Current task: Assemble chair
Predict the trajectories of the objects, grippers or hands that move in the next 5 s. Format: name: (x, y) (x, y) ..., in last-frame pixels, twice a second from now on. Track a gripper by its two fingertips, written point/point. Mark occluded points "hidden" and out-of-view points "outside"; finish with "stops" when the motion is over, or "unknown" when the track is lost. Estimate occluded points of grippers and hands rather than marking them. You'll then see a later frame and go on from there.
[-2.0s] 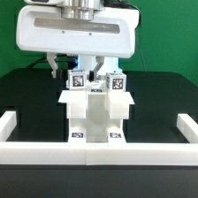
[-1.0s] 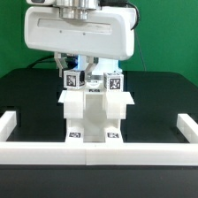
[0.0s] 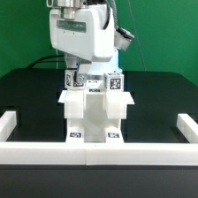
gripper: (72, 78)/(79, 81) (75, 79)/(77, 82) (75, 78)/(78, 83) (69, 78)/(84, 85) (63, 78)/(89, 85) (59, 79)/(91, 84) (56, 80)/(92, 83) (62, 81)/(84, 82) (67, 81)/(80, 83) (68, 81)/(80, 83) (70, 81)/(77, 84)

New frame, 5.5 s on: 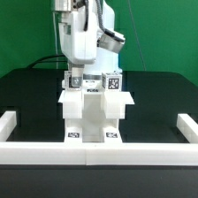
gripper: (73, 82)/(75, 85) (76, 83)/(73, 85) (78, 82)/(71, 86) (74, 82)/(80, 88) (69, 82)/(85, 88) (62, 82)/(89, 87) (56, 82)/(90, 87) (63, 84)/(78, 85) (64, 84)/(77, 86) (67, 83)/(76, 86) (70, 84)/(73, 87)

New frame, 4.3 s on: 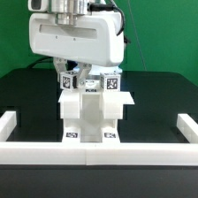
gripper: (65, 83)/(76, 86) (69, 84)/(74, 87) (71, 84)/(71, 87) (75, 84)/(69, 87) (76, 84)/(68, 87) (80, 82)/(66, 89) (73, 82)/(72, 89) (66, 81)/(82, 89) (61, 82)/(86, 89) (64, 83)/(82, 87) (67, 84)/(79, 87)

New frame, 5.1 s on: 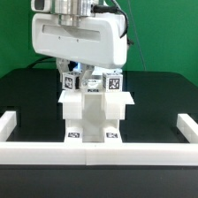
gripper: (68, 84)/(78, 87) (70, 84)/(76, 87) (73, 84)/(74, 87) (76, 84)/(71, 87) (79, 85)/(68, 88) (81, 84)/(66, 90) (75, 83)/(73, 90) (67, 82)/(81, 90) (62, 82)/(85, 89) (61, 84)/(82, 88) (65, 85)/(77, 87)

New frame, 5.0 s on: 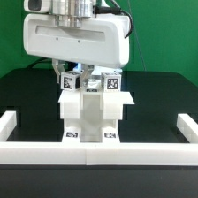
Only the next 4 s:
white cube chair nut with tags: (71, 81) (70, 81) (72, 82) (73, 82) (75, 82) (79, 81) (82, 81) stops
white chair assembly: (91, 111) (89, 111) (91, 111) (92, 111) (94, 111) (96, 110) (99, 110) (102, 110) (104, 110)
gripper: (65, 85)/(77, 87) (65, 84)/(74, 87) (68, 84)/(73, 88) (73, 85)/(72, 88) (76, 85)/(71, 88) (81, 84)/(74, 87) (84, 83)/(74, 88) (88, 82)/(70, 90) (88, 83)/(70, 91)

